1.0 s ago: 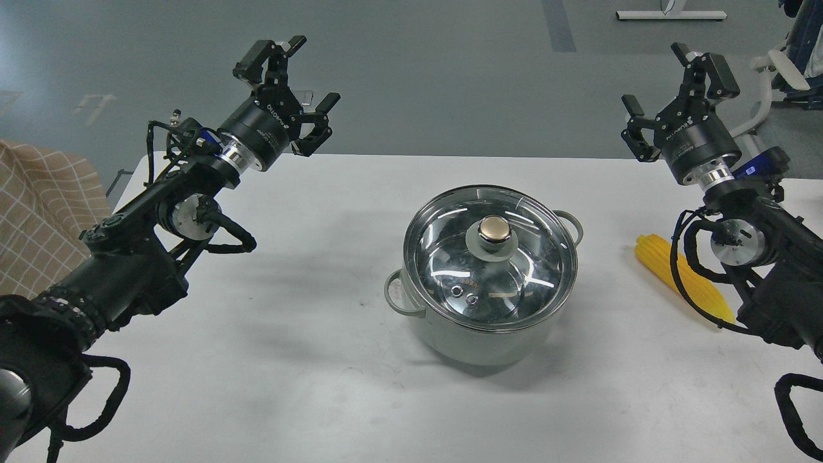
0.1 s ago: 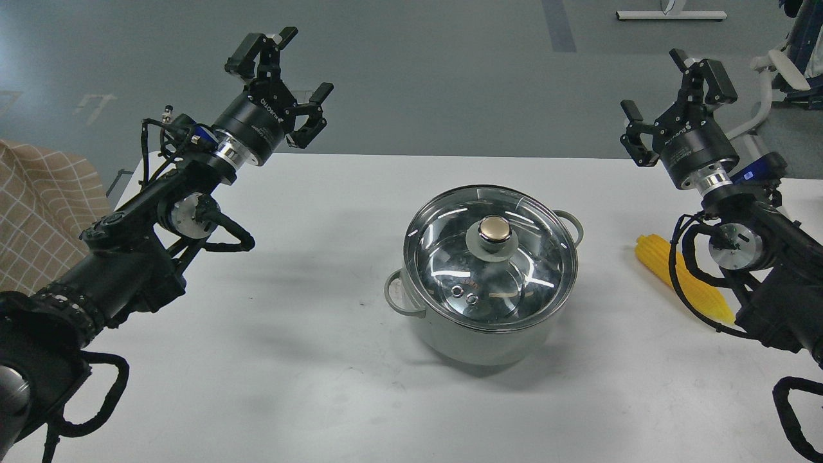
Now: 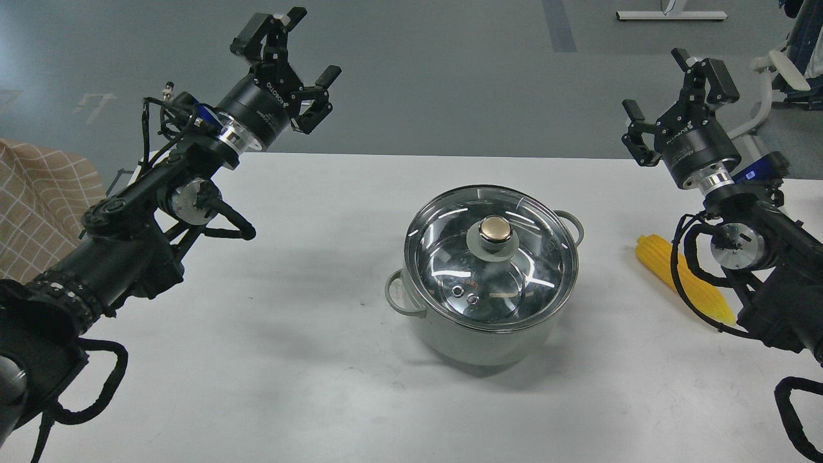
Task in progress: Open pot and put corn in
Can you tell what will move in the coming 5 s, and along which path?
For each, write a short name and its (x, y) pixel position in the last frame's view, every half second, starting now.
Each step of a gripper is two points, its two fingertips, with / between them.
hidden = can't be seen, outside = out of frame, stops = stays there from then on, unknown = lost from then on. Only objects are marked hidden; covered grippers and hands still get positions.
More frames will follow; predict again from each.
glass pot lid: (490, 257) (490, 257) (490, 257) (490, 257) (490, 257) (426, 242) (345, 222) (266, 205) (230, 251) (226, 272) (223, 288)
robot's left gripper: (307, 5)/(339, 60) (495, 50)/(470, 71) (514, 214)/(485, 165) (519, 242)/(492, 195) (518, 238)/(503, 213) (518, 223)/(512, 212) (424, 151)/(417, 138) (272, 173)/(264, 164) (227, 231)/(217, 223) (227, 252)/(211, 243) (234, 267)/(201, 248)
robot's right gripper: (680, 52)/(631, 98) (680, 52)/(631, 98) (679, 53)/(631, 99) (678, 58)/(630, 104) (679, 60)/(631, 106) (679, 62)/(632, 107) (681, 61)/(634, 107) (682, 62)/(635, 108) (681, 69)/(635, 114) stops

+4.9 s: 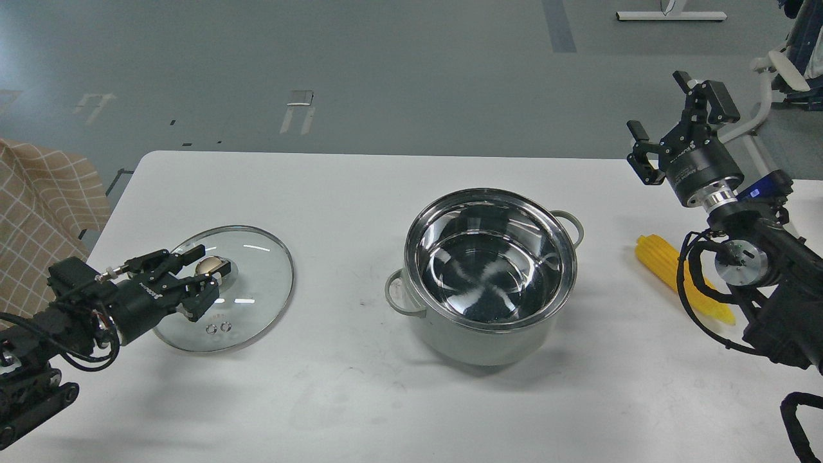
yellow corn cob: (684, 278) (684, 278) (684, 278) (684, 278) (684, 278) (678, 276) (643, 163) (519, 181) (488, 227) (484, 261) (485, 270)
robot's left gripper: (233, 267)/(201, 248) (208, 155)/(173, 149) outside/(195, 15) outside outside/(228, 10) outside/(232, 10) outside/(233, 9) outside/(238, 8) outside/(241, 8) outside/(242, 10) outside/(250, 15)
robot's right gripper: (681, 75)/(635, 120) (706, 53)/(662, 103) (688, 114)/(715, 139) (670, 230)/(715, 216) (653, 272)/(692, 255) (664, 275)/(670, 273) (634, 161)/(640, 157) (491, 172)/(496, 166) (465, 246)/(473, 234) (464, 266)/(488, 228) (442, 156)/(478, 131)

